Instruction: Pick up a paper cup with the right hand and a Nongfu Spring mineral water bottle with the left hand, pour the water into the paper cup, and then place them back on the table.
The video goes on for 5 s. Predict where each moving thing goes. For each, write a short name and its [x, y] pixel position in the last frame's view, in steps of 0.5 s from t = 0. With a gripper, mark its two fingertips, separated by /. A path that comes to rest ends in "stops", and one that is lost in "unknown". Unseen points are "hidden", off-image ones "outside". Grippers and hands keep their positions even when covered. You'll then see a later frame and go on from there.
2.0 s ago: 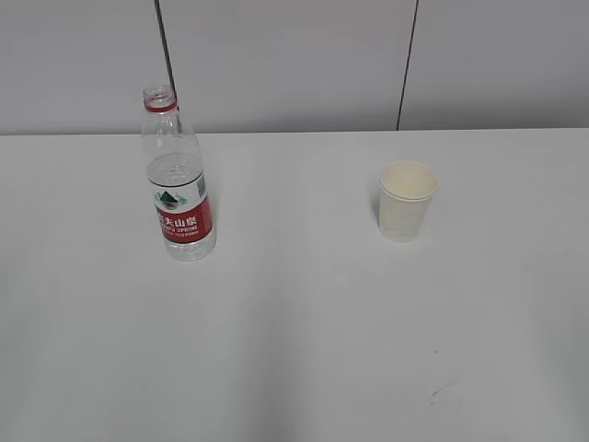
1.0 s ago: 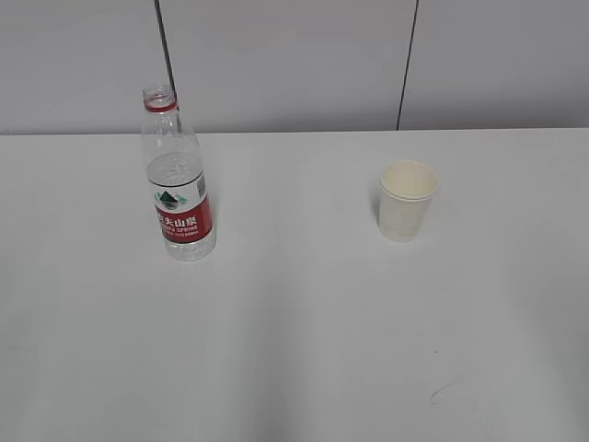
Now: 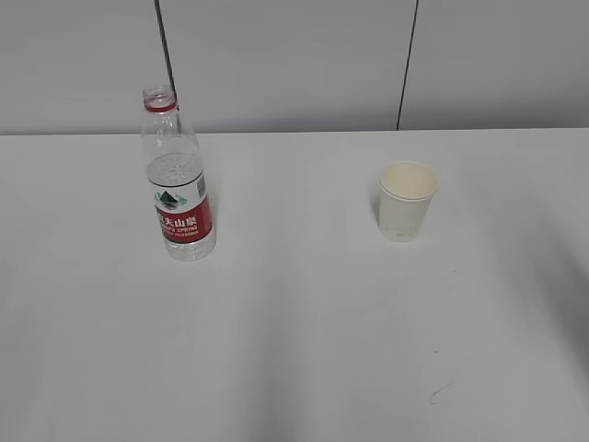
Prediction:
robot's right gripper: outside [582, 171]/outside [504, 186]/[553, 172] [481, 210]/[525, 193] [446, 246]/[491, 226] [423, 233]/[464, 217] [405, 229]/[443, 212] [398, 217]/[434, 200] [390, 217]/[425, 200] [384, 203]/[417, 190] [369, 190]/[400, 176]

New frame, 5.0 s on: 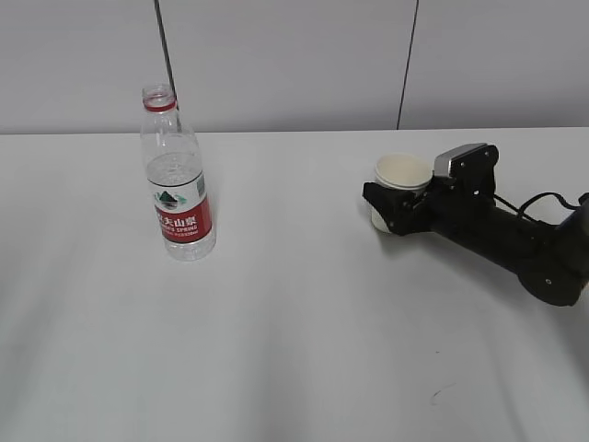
clear water bottle with red label: [178, 179] [178, 179] [178, 179] [178, 179] [178, 179] [178, 179] [176, 179] [174, 179] [152, 162] [151, 130] [162, 124]
white paper cup: [400, 193] [392, 194] [378, 192] [360, 190] [349, 193] [347, 195] [347, 196] [347, 198] [330, 204] [271, 227] [245, 215]
robot's left gripper: outside outside outside outside/[4, 157] [82, 185]/[136, 190] [132, 196]/[181, 201] [165, 196]/[214, 200] [179, 188]/[211, 191] [168, 178]/[198, 186] [156, 127]/[182, 143] [169, 117]/[190, 142]
robot's right gripper: [369, 190]/[400, 176] [367, 193]/[392, 180] [353, 181]/[374, 163] [336, 188]/[354, 166] [318, 198]/[335, 175] [318, 197]/[336, 175] [319, 200]/[337, 177] [319, 201]/[337, 178] [312, 205]/[329, 183] [244, 238]/[261, 210] [214, 210]/[233, 182]

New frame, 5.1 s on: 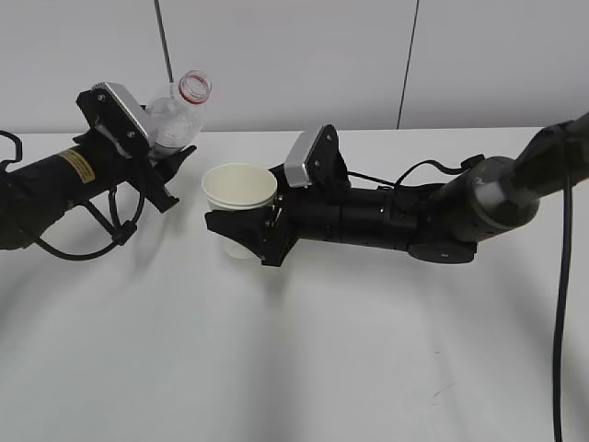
clear water bottle with red label: [165, 124] [165, 121] [167, 118] [168, 117] [170, 117] [171, 117] [171, 117] [170, 114] [169, 111] stops
white paper cup: [241, 210] [241, 206] [239, 211] [239, 211] [242, 206] [245, 201] [247, 199] [248, 200] [248, 202] stops
robot's left gripper: [169, 115]/[190, 142] [172, 95]/[191, 125] [173, 91]/[190, 123] [177, 91]/[190, 124] [179, 96]/[189, 130] [180, 93]/[189, 126] [181, 92]/[188, 125] [174, 85]/[181, 118] [173, 82]/[180, 116] [174, 77]/[180, 110] [175, 75]/[180, 108]
robot's right gripper: [213, 215]/[232, 186] [214, 210]/[234, 181] [211, 220]/[230, 189] [212, 219]/[230, 188] [215, 204]/[236, 175] [217, 204]/[238, 175] [221, 204]/[243, 176] [221, 204]/[243, 177] [222, 207]/[244, 179] stops

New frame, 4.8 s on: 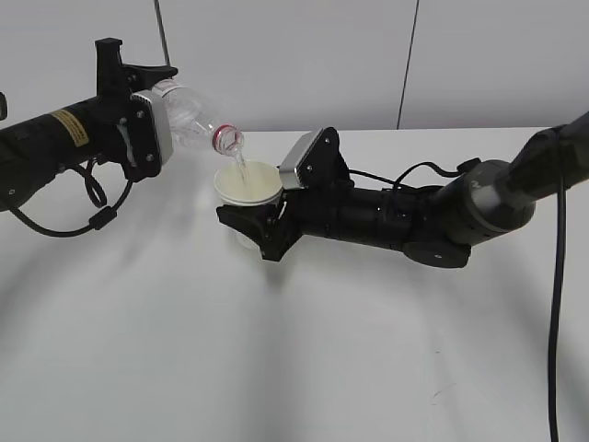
clear water bottle with red label: [170, 109] [170, 109] [170, 109] [170, 109] [170, 109] [171, 109] [172, 109] [174, 108] [176, 104] [169, 97] [160, 97]
white paper cup: [249, 204] [247, 205] [246, 207] [246, 208] [246, 208] [245, 209] [245, 211] [245, 211] [248, 199] [272, 189] [348, 163]
robot's left gripper: [175, 75]/[180, 108] [175, 74]/[180, 107] [175, 74]/[180, 107] [175, 74]/[179, 107] [175, 74]/[179, 107] [175, 73]/[180, 106] [176, 73]/[179, 106] [178, 73]/[182, 106] [178, 75]/[189, 108] [170, 95]/[193, 117] [166, 109]/[192, 120]
robot's right gripper: [224, 209]/[246, 182] [224, 209]/[246, 182] [224, 209]/[246, 182] [224, 211]/[245, 183] [224, 211]/[245, 183] [223, 212]/[245, 184] [222, 216]/[243, 187] [222, 216]/[243, 187] [225, 202]/[248, 176] [245, 191]/[268, 168] [325, 162]/[349, 146]

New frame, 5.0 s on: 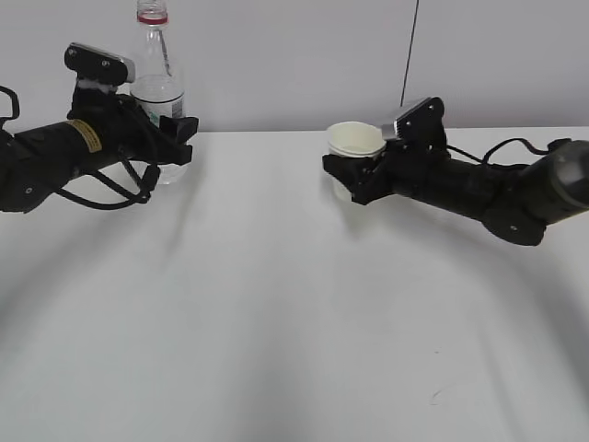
clear water bottle with red label: [159, 98] [157, 96] [157, 96] [157, 96] [157, 93] [157, 93] [157, 93] [158, 95] [159, 97] [168, 116] [179, 140]
white paper cup: [354, 161] [384, 150] [390, 164] [393, 168] stops
robot's left gripper: [166, 109]/[192, 120] [166, 111]/[192, 119] [166, 111]/[192, 119] [166, 111]/[192, 119] [167, 109]/[193, 117] [167, 108]/[193, 116] [167, 108]/[193, 116] [167, 109]/[193, 115] [168, 110]/[193, 115] [181, 136]/[205, 141] [189, 150]/[212, 158]
robot's right gripper: [331, 160]/[356, 144] [363, 148]/[390, 133] [369, 161]/[396, 148] [372, 164]/[400, 151] [368, 164]/[403, 149] [372, 180]/[407, 166] [388, 198]/[426, 186] [422, 176]/[465, 162] [506, 212]/[560, 204] [490, 279]/[539, 266] [471, 283]/[517, 271]

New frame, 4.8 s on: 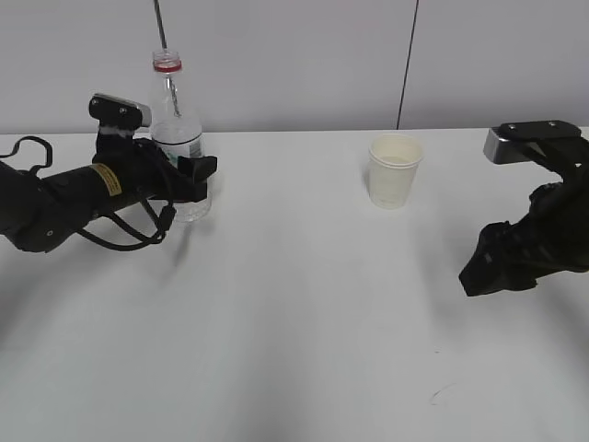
robot's left gripper: [188, 150]/[211, 159] [180, 142]/[213, 152] [173, 165]/[209, 175] [138, 181]/[176, 191] [14, 202]/[73, 202] outside outside outside outside outside outside
robot's right gripper: [474, 282]/[520, 271] [471, 283]/[516, 271] [471, 283]/[516, 270] [469, 281]/[514, 268] [467, 249]/[513, 240] [512, 225]/[563, 212] outside outside stops

